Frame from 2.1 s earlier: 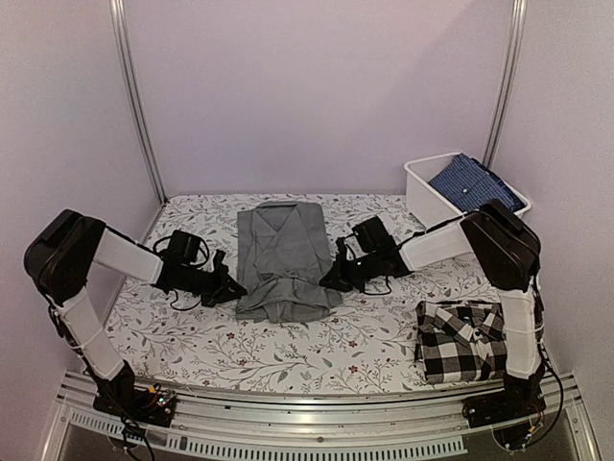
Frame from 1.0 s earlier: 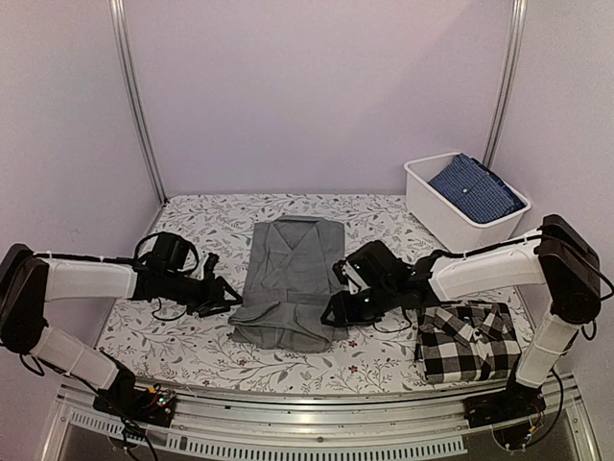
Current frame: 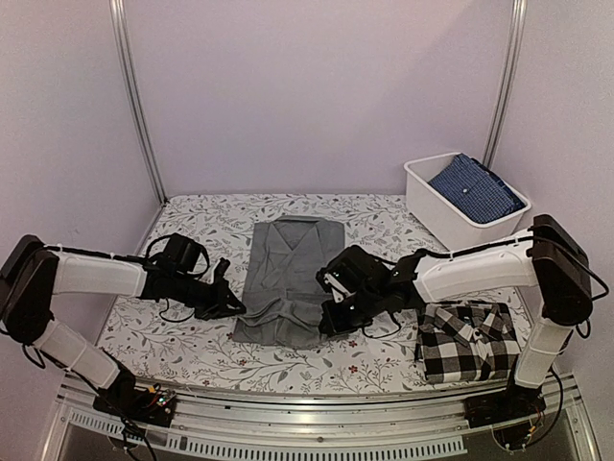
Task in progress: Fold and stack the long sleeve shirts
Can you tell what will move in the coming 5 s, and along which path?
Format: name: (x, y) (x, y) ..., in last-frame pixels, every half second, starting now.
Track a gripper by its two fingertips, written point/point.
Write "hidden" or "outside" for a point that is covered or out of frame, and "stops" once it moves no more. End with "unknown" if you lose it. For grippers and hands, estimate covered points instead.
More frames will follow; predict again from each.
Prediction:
robot's left gripper: (244, 311)/(245, 311) (248, 289)/(253, 286) (229, 271)/(242, 261) (224, 280)/(232, 275) (237, 283)/(245, 278) (249, 279)/(251, 279) (252, 269)/(252, 269) (253, 274)/(256, 273) (240, 259)/(246, 257) (270, 286)/(270, 286) (260, 288)/(262, 286)
robot's right gripper: (322, 329)/(322, 329) (324, 277)/(328, 277) (332, 259)/(349, 261) (318, 271)/(334, 271) (319, 270)/(334, 270) (324, 276)/(329, 276) (334, 262)/(334, 262) (343, 274)/(351, 274) (333, 264)/(343, 263) (326, 279)/(336, 279) (332, 284)/(342, 285)

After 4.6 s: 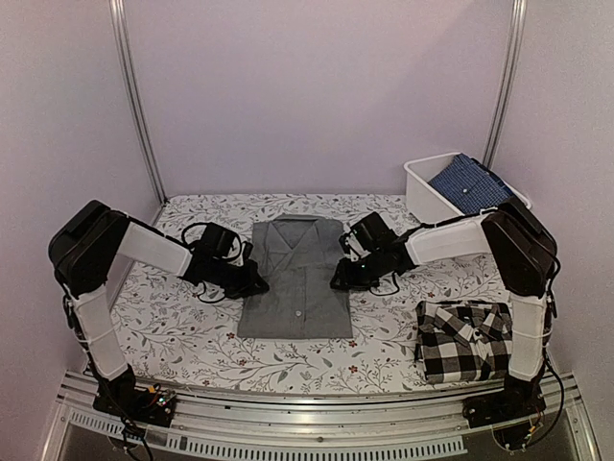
robot's left gripper: (266, 288)/(266, 288) (257, 285)/(260, 284) (251, 284)/(255, 282) (250, 318)/(253, 316) (249, 321)/(253, 319) (246, 335)/(249, 333) (245, 336)/(249, 334) (233, 334)/(240, 330) (232, 340)/(240, 337) (234, 339)/(242, 337) (240, 339)/(241, 338)
robot's right gripper: (332, 285)/(342, 286) (335, 281)/(345, 281) (318, 270)/(326, 270) (331, 313)/(338, 313) (296, 302)/(304, 301) (310, 330)/(318, 330) (340, 345)/(350, 345) (348, 338)/(358, 338) (347, 340)/(355, 340) (344, 338)/(350, 338) (348, 339)/(349, 339)

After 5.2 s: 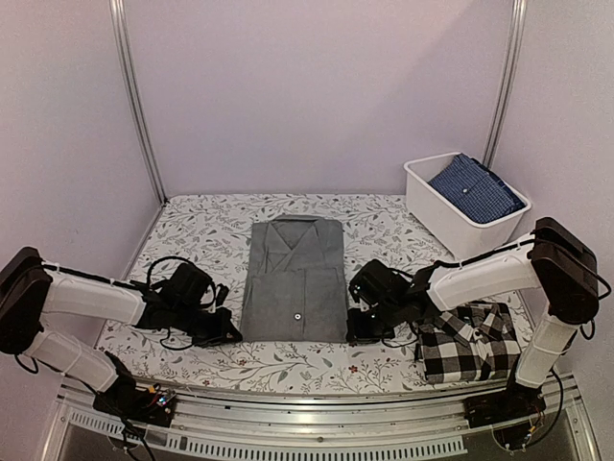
grey long sleeve shirt: (296, 281) (295, 276) (295, 270) (297, 275) (302, 296) (306, 316) (311, 309) (314, 292) (315, 279) (319, 275) (321, 272)
robot's left gripper: (241, 339)/(241, 339) (239, 347)/(239, 347) (236, 336)/(236, 336) (247, 250)/(247, 250) (262, 267)/(262, 267) (262, 287)/(262, 287) (259, 274)/(259, 274) (261, 258)/(261, 258) (261, 240)/(261, 240) (269, 229)/(269, 229) (283, 229)/(283, 229)
robot's right gripper: (348, 339)/(348, 339) (351, 350)/(351, 350) (349, 330)/(349, 330) (340, 232)/(340, 232) (345, 266)/(345, 266) (360, 311)/(360, 311) (371, 291)/(371, 291) (371, 271)/(371, 271) (373, 255)/(373, 255) (381, 249)/(381, 249) (377, 249)/(377, 249)

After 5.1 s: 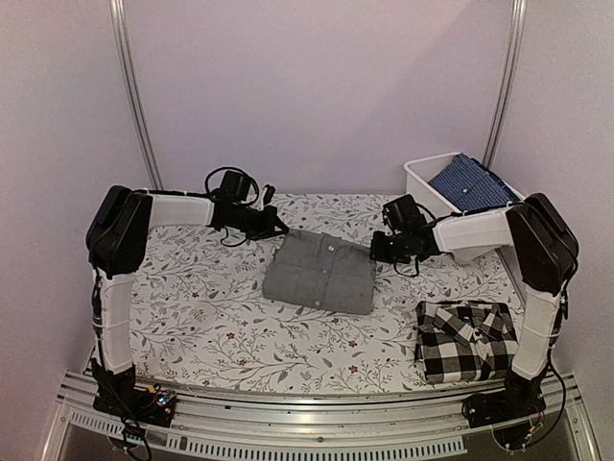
robot's left gripper: (286, 230)/(286, 230) (274, 237)/(282, 234) (277, 227)/(280, 226) (290, 274)/(290, 274) (288, 289)/(288, 289) (290, 276)/(290, 276) (287, 304)/(287, 304) (286, 305)/(286, 305) (283, 303)/(283, 303) (265, 268)/(274, 264) (263, 278)/(274, 273)
robot's right gripper: (375, 252)/(375, 252) (364, 242)/(376, 244) (350, 233)/(360, 233) (347, 250)/(356, 251) (342, 241)/(354, 242) (320, 272)/(337, 269) (327, 296)/(346, 293) (345, 297)/(360, 296) (363, 315)/(375, 315) (323, 252)/(342, 252) (323, 276)/(342, 273)

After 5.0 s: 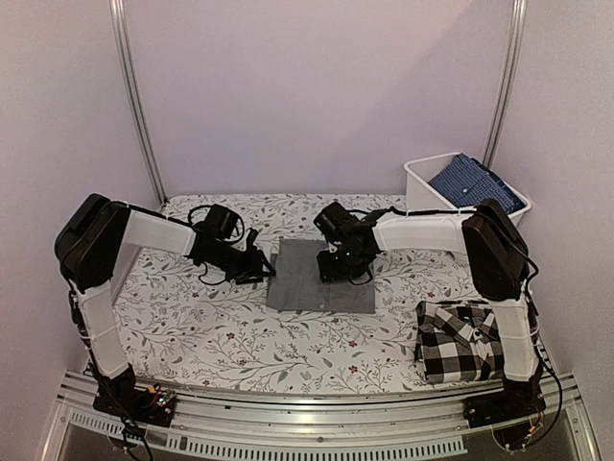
grey long sleeve shirt: (322, 276) (322, 276) (322, 276) (322, 276) (314, 272) (309, 273) (309, 273) (309, 273) (302, 278) (272, 274) (251, 253)
robot's left gripper: (263, 278)/(274, 273) (273, 258)/(282, 255) (281, 244)/(290, 241) (286, 244)/(286, 244) (267, 241)/(267, 241) (254, 249)/(264, 245) (247, 268)/(261, 261) (258, 273)/(267, 269) (264, 274)/(264, 274) (232, 260)/(232, 260) (235, 213)/(235, 213)
robot's right gripper: (323, 276)/(342, 273) (342, 259)/(363, 258) (362, 243)/(377, 244) (364, 246)/(364, 246) (350, 230)/(358, 230) (353, 241)/(365, 242) (350, 249)/(362, 249) (355, 264)/(365, 264) (351, 267)/(361, 267) (314, 284)/(323, 284) (252, 278)/(261, 280)

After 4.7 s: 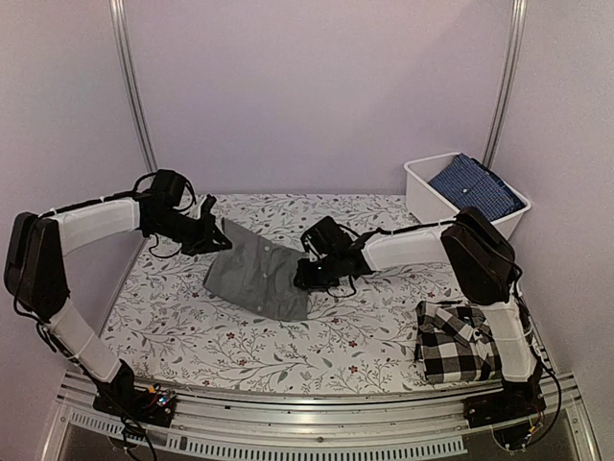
grey long sleeve shirt: (259, 272) (246, 244) (246, 244) (261, 261) (281, 280) (281, 280) (281, 280) (281, 281) (283, 288) (289, 307) (289, 307)
robot's left gripper: (229, 246)/(229, 246) (248, 204)/(248, 204) (274, 216)/(274, 216) (281, 223)/(281, 223) (328, 262)/(344, 256) (233, 249)/(248, 241) (231, 268)/(245, 260) (251, 284)/(254, 282) (244, 292)/(257, 285) (236, 287)/(242, 285) (240, 290)/(240, 290)
robot's right gripper: (294, 285)/(302, 285) (236, 276)/(246, 280) (244, 283)/(254, 288) (300, 285)/(312, 291) (356, 257)/(374, 265) (329, 269)/(348, 275) (320, 279)/(339, 283) (317, 278)/(323, 279) (331, 288)/(332, 288) (339, 292)/(355, 290) (309, 279)/(324, 278)

